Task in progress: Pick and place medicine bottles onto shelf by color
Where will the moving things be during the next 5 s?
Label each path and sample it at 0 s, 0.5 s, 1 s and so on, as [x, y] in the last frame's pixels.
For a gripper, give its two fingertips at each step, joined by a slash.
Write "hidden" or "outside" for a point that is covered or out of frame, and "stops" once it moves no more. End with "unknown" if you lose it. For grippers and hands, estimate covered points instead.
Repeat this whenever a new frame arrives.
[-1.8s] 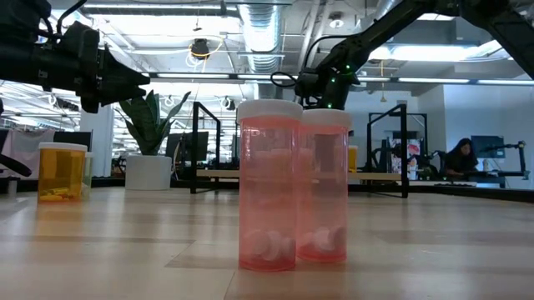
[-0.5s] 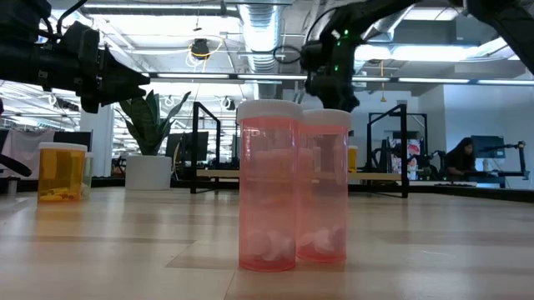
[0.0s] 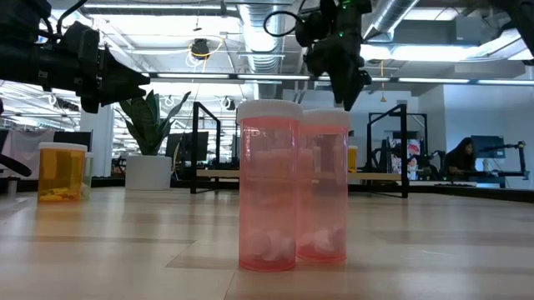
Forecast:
robot's right gripper: [342, 103]/[352, 111] [373, 100]/[390, 111] [501, 99]/outside outside outside outside outside outside outside outside outside

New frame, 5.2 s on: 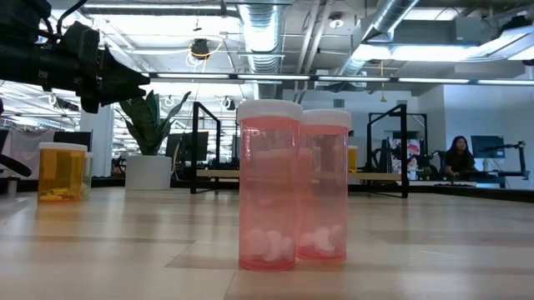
small bottle with magenta contents: hidden hidden [400, 140] [345, 153] hidden hidden hidden hidden hidden hidden hidden
robot's right gripper: outside outside [395, 131]/[401, 134] [339, 149]/[345, 151] [311, 157]/[316, 159] [296, 156]/[299, 159] [291, 155]/[291, 157] [293, 167]/[293, 169] [289, 166]/[290, 168] [289, 170]/[290, 172] [282, 170]/[283, 172]

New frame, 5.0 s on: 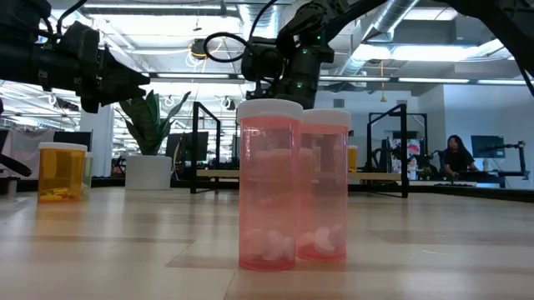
robot's right gripper: [282, 170]/[283, 172] [275, 168]/[277, 170] [281, 160]/[287, 164] [306, 139]/[316, 148] [306, 139]/[332, 147] [285, 132]/[318, 144] [272, 136]/[318, 153] [264, 157]/[315, 169] [265, 157]/[318, 169] [271, 158]/[314, 168] [277, 159]/[312, 167]

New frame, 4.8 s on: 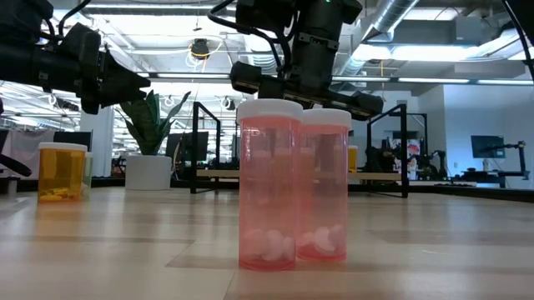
robot's right gripper: [274, 158]/[310, 166] [282, 160]/[315, 167] [298, 154]/[330, 159] [316, 128]/[343, 131] [323, 130]/[344, 134] [328, 133]/[344, 137] [339, 136]/[353, 140] [345, 135]/[352, 140] [357, 139]/[358, 143] [358, 141]/[356, 144] [356, 144]/[352, 147]

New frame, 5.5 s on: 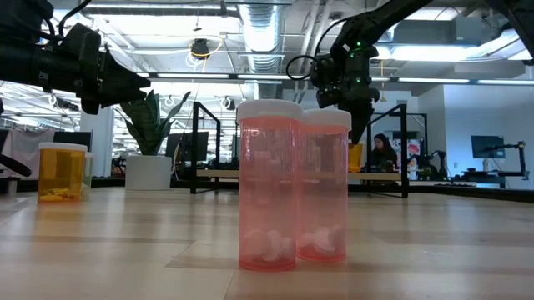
robot's right gripper: [355, 144]/[351, 147] [356, 144]/[352, 147] [358, 144]/[352, 147] [355, 143]/[350, 147] [355, 143]/[350, 147] [356, 143]/[351, 147] [360, 153]/[354, 158] stops

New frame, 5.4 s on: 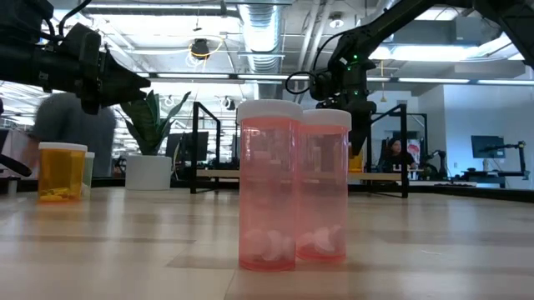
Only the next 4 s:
robot's right gripper: [356, 155]/[352, 158] [359, 145]/[356, 150] [356, 115]/[357, 121] [342, 87]/[345, 96] [317, 70]/[323, 85] [304, 96]/[317, 111] [284, 101]/[297, 112] [267, 131]/[283, 137] [260, 136]/[274, 143]

